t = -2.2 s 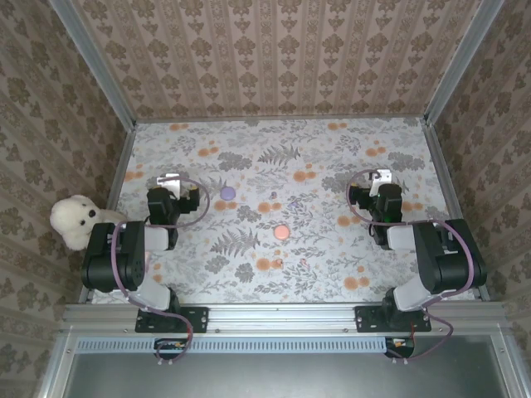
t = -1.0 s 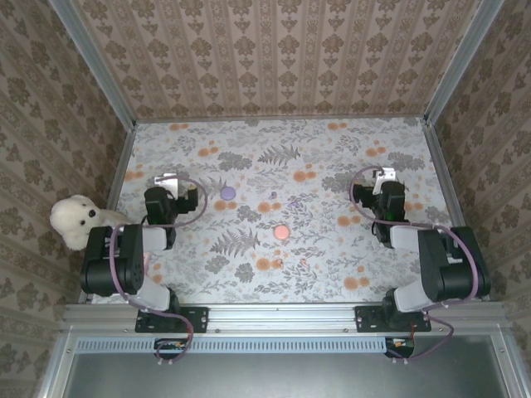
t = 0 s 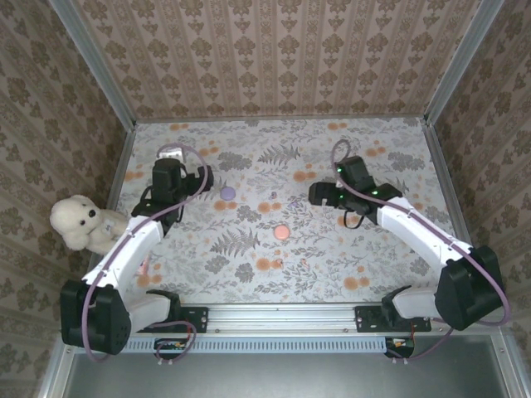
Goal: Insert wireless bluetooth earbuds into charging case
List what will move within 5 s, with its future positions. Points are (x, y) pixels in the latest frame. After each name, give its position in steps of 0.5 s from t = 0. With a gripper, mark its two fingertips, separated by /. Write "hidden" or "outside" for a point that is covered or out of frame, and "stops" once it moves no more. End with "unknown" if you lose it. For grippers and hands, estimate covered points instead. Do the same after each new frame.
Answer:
robot's left gripper: (175, 175)/(204, 167) (194, 205)/(218, 190) (185, 208)/(205, 189) (189, 212)/(209, 193) (189, 215)/(209, 196) (189, 216)/(208, 197) (189, 216)/(208, 196) (189, 216)/(208, 197) (191, 216)/(211, 196) (200, 213)/(220, 196) (207, 211)/(228, 197)
robot's right gripper: (315, 193)/(342, 195) (280, 223)/(304, 220) (273, 231)/(296, 227) (274, 233)/(295, 229) (273, 230)/(293, 228) (273, 232)/(292, 230) (274, 233)/(293, 231) (274, 232)/(290, 231) (275, 232)/(289, 231) (277, 230)/(291, 229) (277, 206)/(291, 209)

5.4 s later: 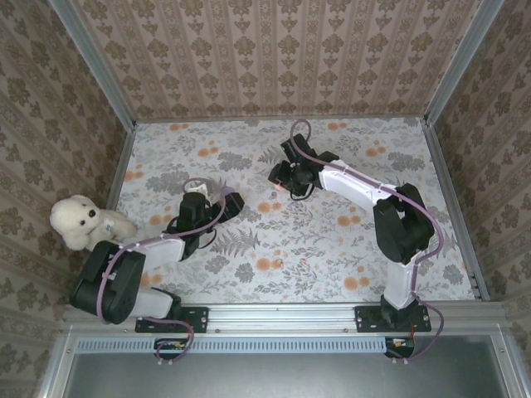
pink round charging case: (280, 184) (272, 180) (269, 179) (264, 180) (262, 181) (261, 182) (261, 181) (260, 178) (258, 172) (261, 172) (262, 176)
robot's left gripper: (221, 206)/(240, 195) (240, 196)/(256, 189) (249, 188)/(262, 183) (255, 185)/(266, 180) (257, 182)/(266, 179) (260, 181)/(265, 178) (262, 180)/(265, 178) (262, 180)/(265, 179) (258, 173)/(260, 172) (261, 173)/(262, 172) (262, 178)/(264, 177)
robot's right gripper: (274, 179)/(287, 186) (266, 173)/(276, 183) (265, 171)/(273, 183) (261, 172)/(270, 185) (258, 173)/(266, 185) (257, 173)/(266, 185) (257, 173)/(265, 185) (260, 165)/(271, 183) (294, 163)/(307, 178) (280, 167)/(293, 172) (267, 176)/(279, 179)

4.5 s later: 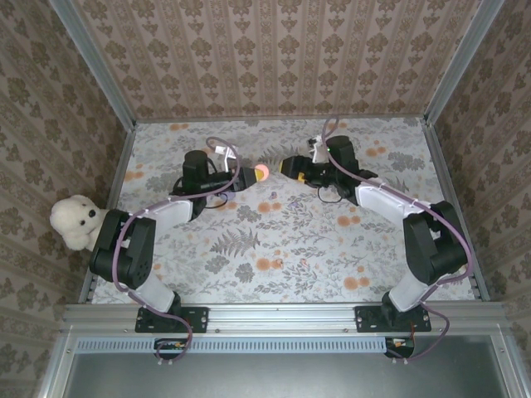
pink round charging case: (261, 172) (262, 176) (263, 175) (263, 174) (264, 170) (266, 168) (267, 169) (268, 171) (270, 172) (273, 171) (275, 171)
robot's left gripper: (261, 173)/(263, 172) (262, 178)/(264, 177) (262, 179)/(264, 178) (263, 176)/(265, 175) (264, 171)/(266, 171) (266, 169)/(268, 169) (268, 170)/(269, 170) (269, 171)/(270, 171) (270, 173)/(271, 173) (267, 175)/(273, 173) (243, 154)/(254, 154)
robot's right gripper: (280, 167)/(293, 172) (267, 176)/(279, 179) (269, 175)/(281, 178) (276, 179)/(288, 183) (273, 177)/(281, 180) (273, 175)/(279, 178) (273, 175)/(278, 177) (272, 174)/(277, 176) (274, 174)/(275, 175) (276, 177)/(276, 177) (283, 170)/(283, 170)

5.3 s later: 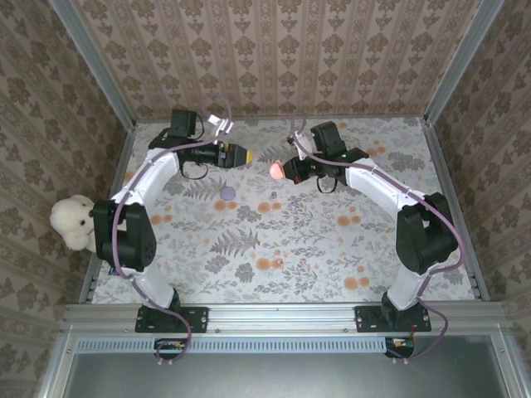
pink round charging case: (277, 171) (269, 175) (264, 179) (264, 179) (264, 178) (262, 178) (255, 178) (249, 171) (249, 175) (236, 167) (234, 161)
robot's left gripper: (243, 156)/(253, 156) (255, 173)/(261, 174) (257, 178)/(263, 179) (260, 180)/(265, 181) (262, 179)/(265, 180) (263, 180)/(265, 180) (253, 183)/(254, 183) (245, 171)/(248, 172) (247, 176)/(251, 178) (236, 170)/(240, 172) (233, 163)/(238, 164)
robot's right gripper: (283, 170)/(284, 170) (270, 175)/(271, 175) (270, 176)/(271, 176) (270, 176)/(271, 176) (270, 176)/(270, 175) (271, 176)/(271, 176) (275, 176)/(285, 169) (287, 208)/(299, 206) (281, 242)/(294, 238) (276, 255)/(288, 251) (273, 261)/(285, 256)

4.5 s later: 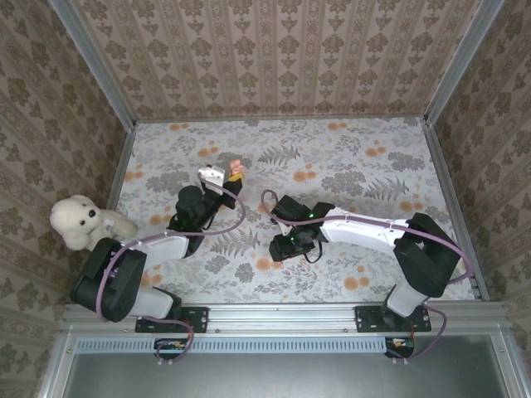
pink round charging case: (236, 167) (234, 161) (233, 160) (233, 160) (233, 159) (233, 159) (234, 159) (234, 159) (235, 160) (242, 163) (259, 167)
robot's left gripper: (235, 170)/(240, 171) (233, 163)/(238, 164) (232, 161)/(236, 163) (232, 161)/(236, 163) (232, 161)/(236, 163) (232, 161)/(237, 163) (232, 161)/(237, 163) (233, 161)/(237, 163) (233, 162)/(238, 163) (241, 166)/(245, 169) (257, 169)/(261, 173)
robot's right gripper: (276, 255)/(288, 251) (273, 261)/(285, 256) (274, 263)/(285, 257) (274, 264)/(285, 258) (275, 264)/(285, 259) (277, 263)/(284, 259) (278, 262)/(283, 259) (278, 259)/(283, 256) (282, 240)/(287, 236) (283, 194)/(289, 191) (278, 170)/(284, 166)

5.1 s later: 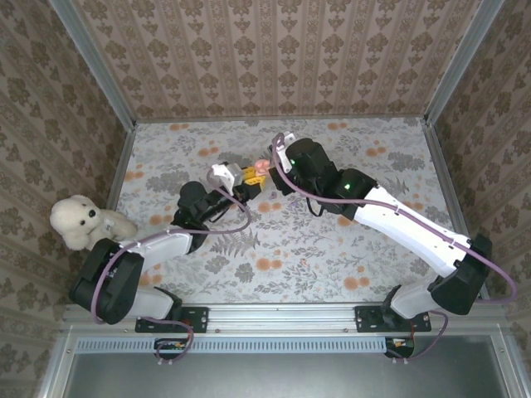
pink round charging case: (262, 167) (270, 163) (270, 160) (271, 159) (273, 158) (274, 158) (273, 159) (272, 160) (271, 159) hidden hidden
robot's left gripper: (261, 170)/(264, 174) (269, 165)/(272, 170) (269, 161)/(273, 166) stops
robot's right gripper: (276, 166)/(282, 162) (280, 152)/(286, 148) (278, 152)/(284, 148) (278, 153)/(284, 149) (278, 152)/(283, 148) (277, 154)/(283, 150) (276, 156)/(281, 152) (273, 159)/(278, 155) (268, 161)/(275, 154) (263, 162)/(279, 149) (276, 146)/(297, 135)

